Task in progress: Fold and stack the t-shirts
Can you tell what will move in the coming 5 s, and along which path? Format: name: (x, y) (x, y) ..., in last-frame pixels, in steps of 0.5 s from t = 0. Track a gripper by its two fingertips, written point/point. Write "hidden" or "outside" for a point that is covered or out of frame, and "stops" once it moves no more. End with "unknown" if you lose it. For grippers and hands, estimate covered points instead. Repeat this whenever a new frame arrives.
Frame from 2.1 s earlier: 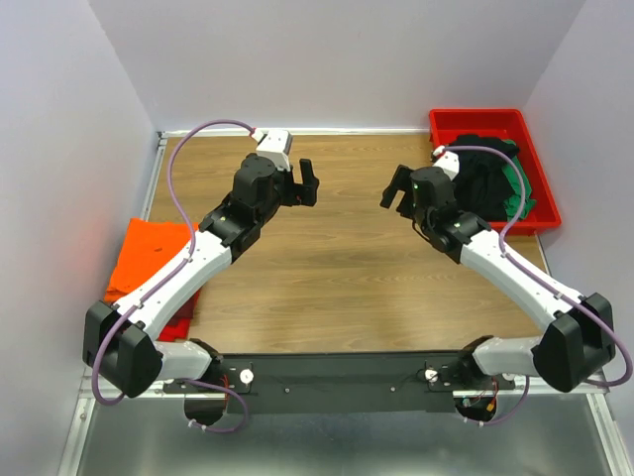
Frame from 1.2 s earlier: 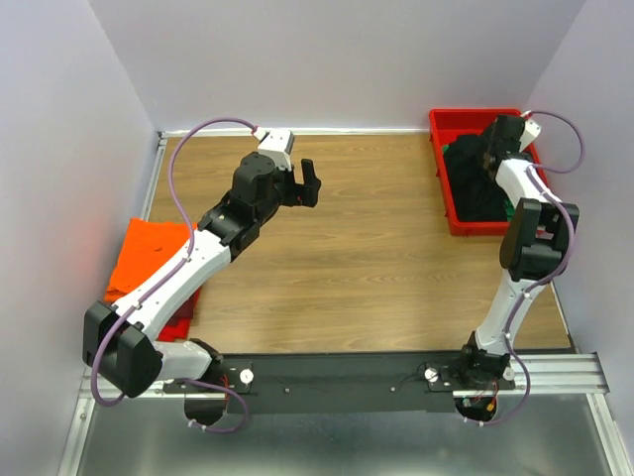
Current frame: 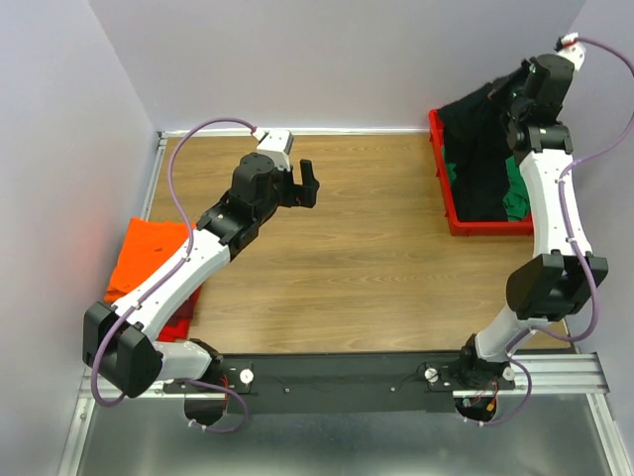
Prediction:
black t-shirt: (481, 147) (396, 113) (322, 145) (315, 210) (315, 210) (315, 210) (315, 210) (315, 207) (315, 206) (315, 197) (316, 176)
robot's left gripper: (284, 177)/(316, 183) (276, 176)/(308, 179) (271, 175)/(303, 177) (246, 213)/(274, 204) (230, 267)/(251, 250) (226, 270)/(238, 258) (228, 253)/(228, 253) (222, 235)/(222, 235) (222, 234)/(222, 234) (210, 207)/(210, 207) (201, 159)/(201, 159)
robot's right gripper: (496, 81)/(496, 81) (384, 27)/(384, 27) (370, 83)/(372, 84) (401, 187)/(421, 195) (366, 209)/(386, 215) (360, 210)/(379, 215) (353, 217)/(372, 221) (322, 224)/(341, 227) (335, 229)/(335, 229) (386, 152)/(386, 152) (429, 125)/(429, 125)

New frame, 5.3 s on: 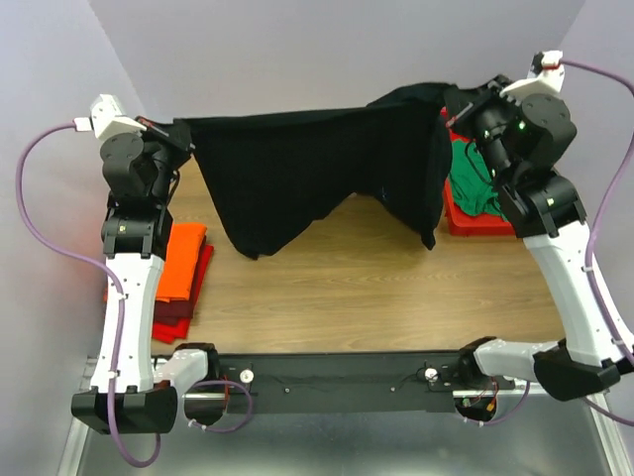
black t-shirt: (317, 164) (315, 149) (326, 54) (324, 195) (313, 205) (313, 205) (315, 193) (319, 201) (319, 201) (319, 201) (324, 204)
robot's left gripper: (185, 122)/(185, 122) (213, 51)/(213, 51) outside (226, 213)/(226, 213) (209, 215)/(209, 215) (211, 218)/(211, 218) (207, 220)/(207, 220) (203, 223)/(203, 223) stops
robot's right gripper: (449, 89)/(449, 89) (402, 42)/(402, 42) outside (406, 251)/(408, 252) (397, 239)/(411, 248) (385, 250)/(385, 250) (408, 225)/(408, 225) (412, 239)/(431, 244) (413, 245)/(429, 251) (404, 245)/(405, 245) (433, 228)/(434, 229)

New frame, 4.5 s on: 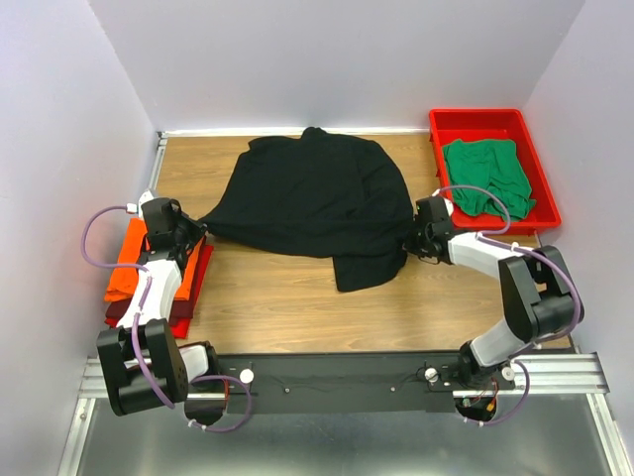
black t-shirt: (319, 201) (324, 204) (318, 208) (318, 208) (318, 208) (317, 209) (314, 211) (315, 218) (316, 224) stops
robot's right gripper: (405, 246)/(405, 246) (431, 226)/(439, 229) (421, 250)/(436, 257) (416, 262)/(426, 267) (364, 287)/(377, 286) (364, 287)/(364, 287) (339, 302)/(339, 302) (346, 324)/(346, 324) (376, 335)/(378, 334) (404, 284)/(419, 291) (414, 277)/(421, 283)

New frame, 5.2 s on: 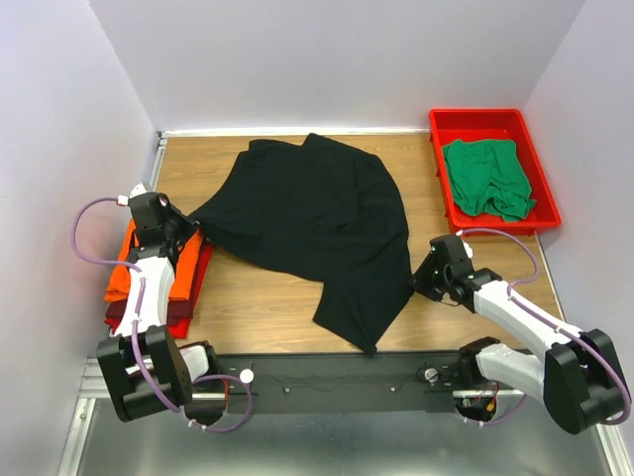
black t-shirt: (316, 227) (316, 227) (314, 211) (304, 174) (300, 165) (311, 142) (319, 104) (328, 150) (326, 204) stops
robot's left gripper: (195, 220)/(195, 220) (195, 219)/(195, 219) (191, 196)/(191, 196) (147, 101)/(147, 101) (122, 58)/(122, 58) (168, 54)/(168, 54) (166, 11)/(166, 11) (198, 168)/(198, 168) (189, 217)/(189, 217) stops
robot's right gripper: (409, 281)/(415, 286) (406, 283)/(411, 287) (409, 215)/(409, 215) (450, 106)/(450, 106) (480, 83)/(480, 83) (447, 52)/(447, 52) (451, 17)/(451, 17) (418, 176)/(418, 176) (420, 248)/(420, 248) (393, 256)/(404, 260) (368, 315)/(381, 316)

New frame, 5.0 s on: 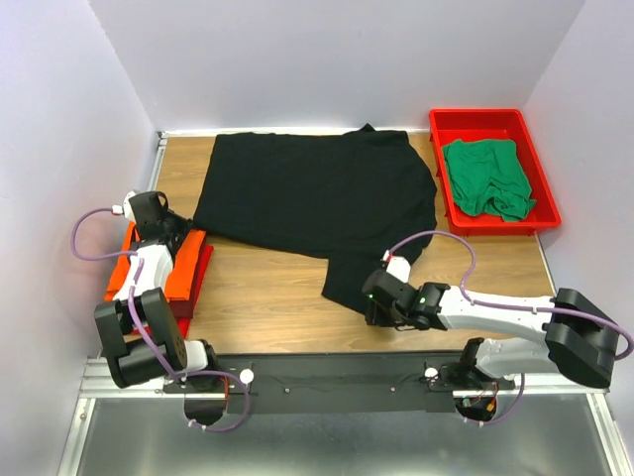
black t-shirt: (325, 205) (325, 205) (325, 205) (324, 205) (321, 199) (319, 191) (318, 187) stops
robot's left gripper: (189, 222)/(189, 222) (189, 221)/(189, 221) (191, 221)/(191, 221) (192, 223)/(192, 223) (201, 216)/(201, 216) (203, 205)/(203, 205) (202, 194)/(202, 194) (205, 198)/(205, 198) (205, 194)/(207, 192) (205, 190)/(213, 182) (207, 205)/(214, 197)
robot's right gripper: (367, 315)/(381, 316) (375, 314)/(390, 315) (378, 311)/(391, 312) (373, 304)/(373, 304) (389, 241)/(389, 241) (399, 188)/(399, 188) (397, 174)/(397, 174) (404, 173)/(404, 173) (405, 180)/(405, 180) (402, 172)/(402, 172) (400, 171)/(400, 171)

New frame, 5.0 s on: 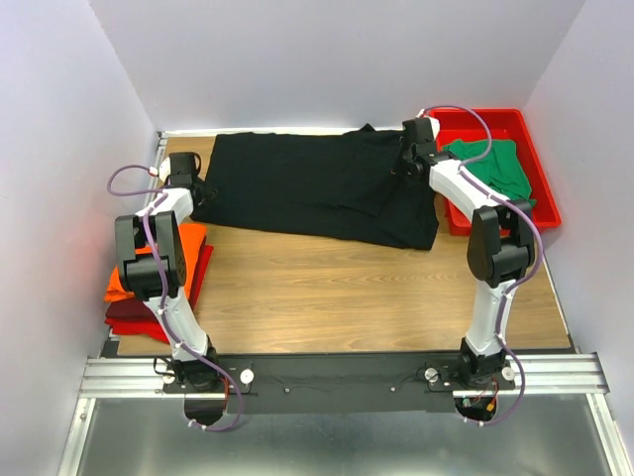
robot's left gripper: (207, 206)/(214, 198) (205, 208)/(211, 201) (208, 200)/(215, 193) (210, 189)/(216, 181) (207, 187)/(213, 180) (205, 189)/(212, 182) (205, 186)/(211, 179) (208, 189)/(213, 182) (211, 186)/(211, 186) (211, 186)/(211, 186) (203, 185)/(210, 176)
robot's right gripper: (399, 170)/(399, 170) (392, 157)/(392, 157) (384, 166)/(400, 170) (321, 183)/(337, 181) (309, 199)/(322, 195) (303, 203)/(315, 199) stops

